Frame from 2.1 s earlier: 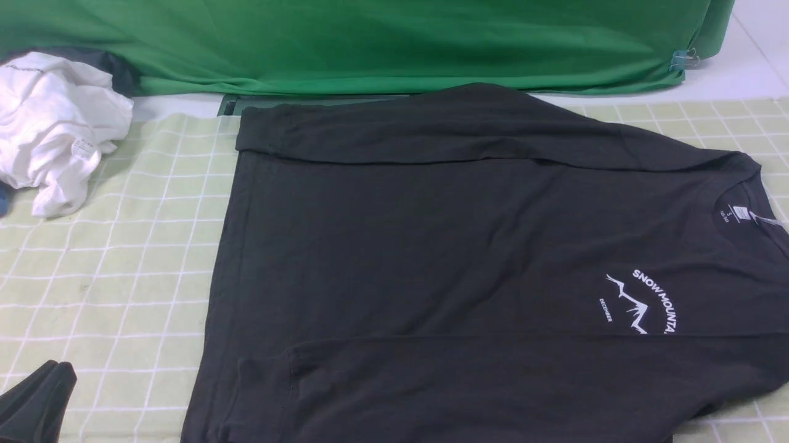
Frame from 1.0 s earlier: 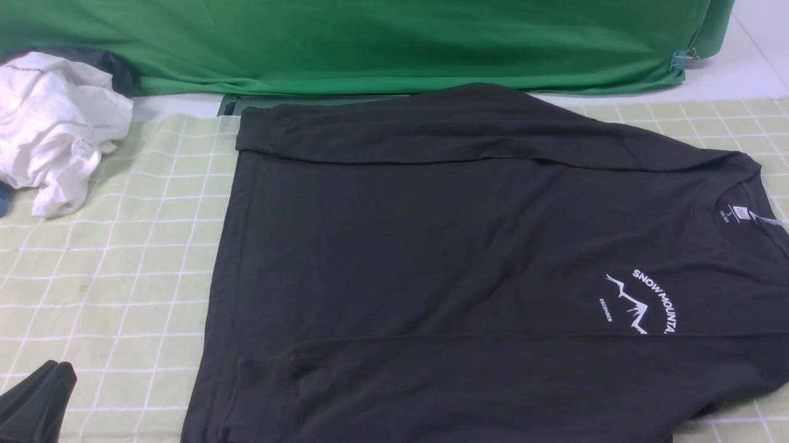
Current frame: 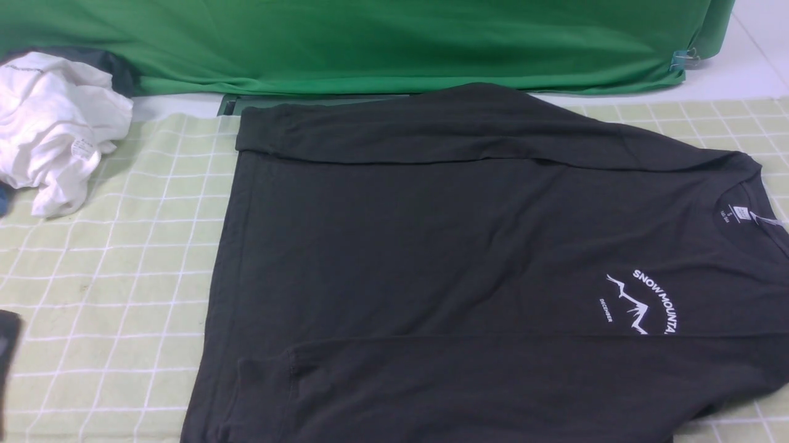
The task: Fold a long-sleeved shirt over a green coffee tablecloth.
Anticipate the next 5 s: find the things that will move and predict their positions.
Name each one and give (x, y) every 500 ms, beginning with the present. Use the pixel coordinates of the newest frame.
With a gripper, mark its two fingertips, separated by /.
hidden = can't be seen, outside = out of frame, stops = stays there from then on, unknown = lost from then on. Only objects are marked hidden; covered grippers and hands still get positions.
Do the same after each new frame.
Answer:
robot's left gripper: (4, 320)/(4, 319) (28, 198)/(30, 197) (254, 361)/(266, 360) (230, 367)/(267, 367) (249, 376)/(267, 376) (255, 225)/(257, 224) (265, 216)/(268, 216) (255, 129)/(285, 116) (276, 163)/(298, 144) (283, 148)/(293, 136) (291, 95)/(292, 94)

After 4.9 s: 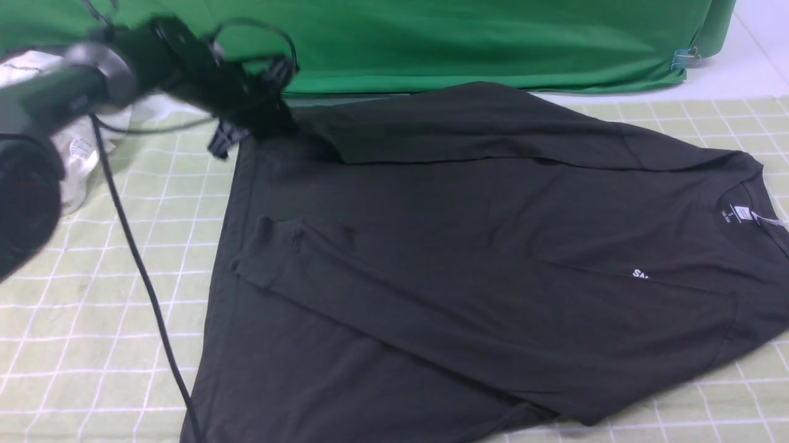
robot's left gripper: (293, 125)/(295, 124) (278, 142)/(280, 141) (260, 262)/(263, 261) (221, 222)/(263, 207) (153, 383)/(209, 370) outside (209, 429)/(211, 429) outside (181, 437)/(183, 437) (182, 434)/(184, 434) (183, 429)/(185, 429)
robot's right gripper: outside outside outside outside outside outside outside outside/(663, 425) (571, 417)/(582, 389) (582, 418)/(599, 370) (565, 432)/(580, 391)

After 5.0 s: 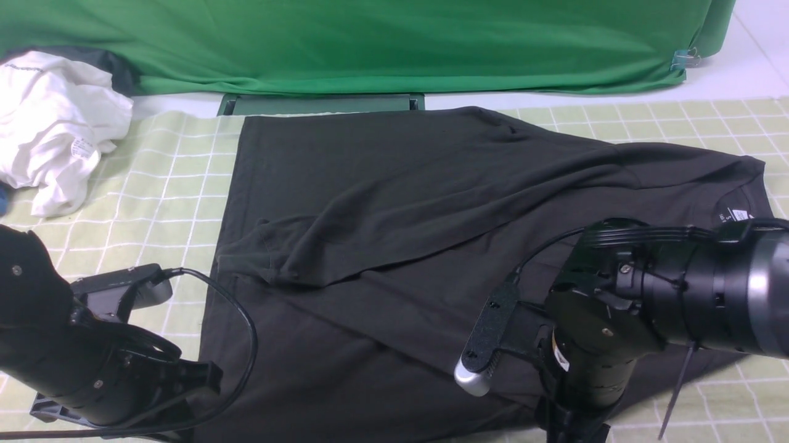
black long-sleeved shirt: (465, 273) (465, 273) (481, 298) (487, 313) (491, 266) (487, 247) (485, 233) (484, 220) stops
robot's left gripper: (183, 429)/(185, 429) (183, 425)/(186, 425) outside outside (207, 229)/(209, 229) (245, 166)/(247, 166) (247, 168)/(248, 167) (238, 132)/(240, 131) (223, 117)/(248, 104) (227, 87)/(255, 75) (288, 189)/(290, 189)
robot's right gripper: (565, 432)/(580, 391) (574, 414)/(576, 405) outside outside (607, 246)/(609, 244) (569, 191)/(571, 190) (545, 143)/(547, 142) (516, 131)/(520, 127) (522, 128)/(547, 109) (544, 50)/(557, 42) (567, 92)/(574, 88)

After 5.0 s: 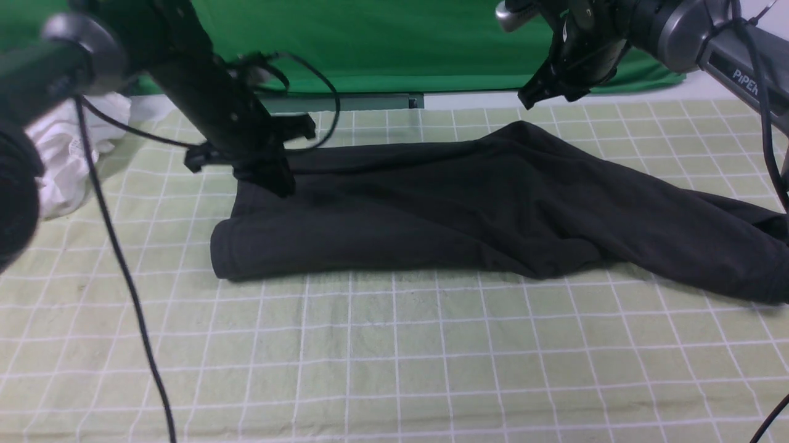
robot's left gripper: (288, 189)/(290, 189) (285, 135)/(286, 135) (264, 47)/(265, 46) (255, 46)/(256, 46) (260, 48)/(261, 47) (262, 68)/(263, 67) (285, 79)/(286, 78) (292, 85)/(294, 85) (287, 84)/(289, 84) (237, 212)/(245, 211) (225, 252)/(269, 244)
robot's right gripper: (567, 92)/(574, 88) (586, 107)/(586, 107) (671, 136)/(671, 136) (764, 254)/outside (758, 286)/outside outside outside (783, 240)/outside outside outside outside

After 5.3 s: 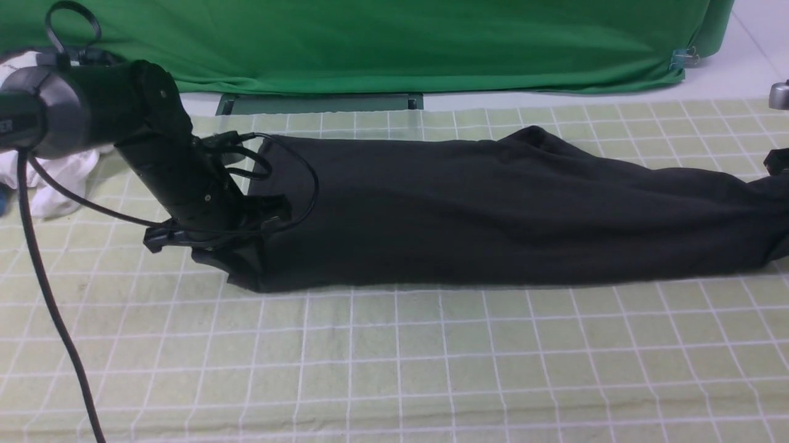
black long-sleeved shirt: (493, 215) (491, 279) (483, 320) (479, 310) (412, 319) (378, 323) stops
robot's left gripper: (246, 275)/(260, 272) (221, 325)/(225, 325) (218, 418)/(235, 417) (182, 274)/(232, 274) (123, 155)/(161, 148) (134, 155)/(169, 146) (134, 166)/(170, 159) (224, 292)/(254, 285) (252, 312)/(275, 305) (251, 245)/(253, 244) (208, 230)/(235, 226)
robot's right gripper: outside outside outside outside (375, 190)/(380, 189) (226, 282)/(279, 262) (516, 153)/(517, 153) (729, 170)/(730, 170) (729, 171)/(729, 170) (729, 171)/(729, 170) (787, 164)/(788, 164)

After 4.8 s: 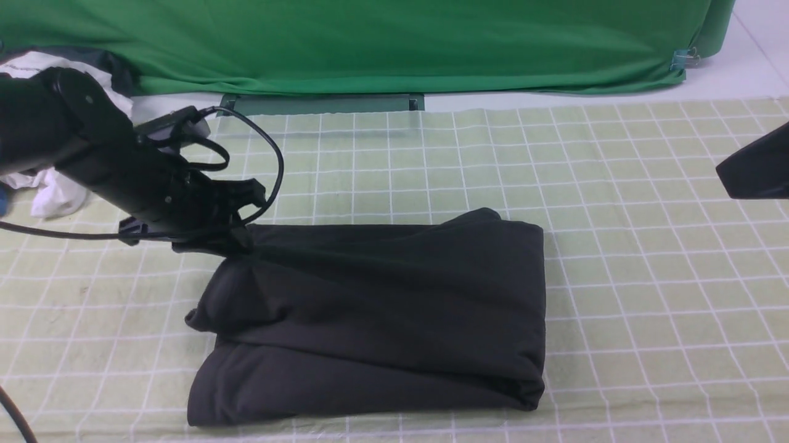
robot's left gripper: (238, 248)/(247, 246) (188, 177)/(234, 170) (218, 162)/(231, 160) (228, 162)/(229, 162) (229, 162)/(230, 162) (230, 164)/(231, 163) (214, 152)/(215, 152) (104, 120)/(106, 120) (88, 312)/(89, 313) (30, 288)/(32, 288) (7, 292)/(9, 292)
robot's right gripper: (732, 170)/(732, 169) outside outside outside outside outside outside outside outside stops

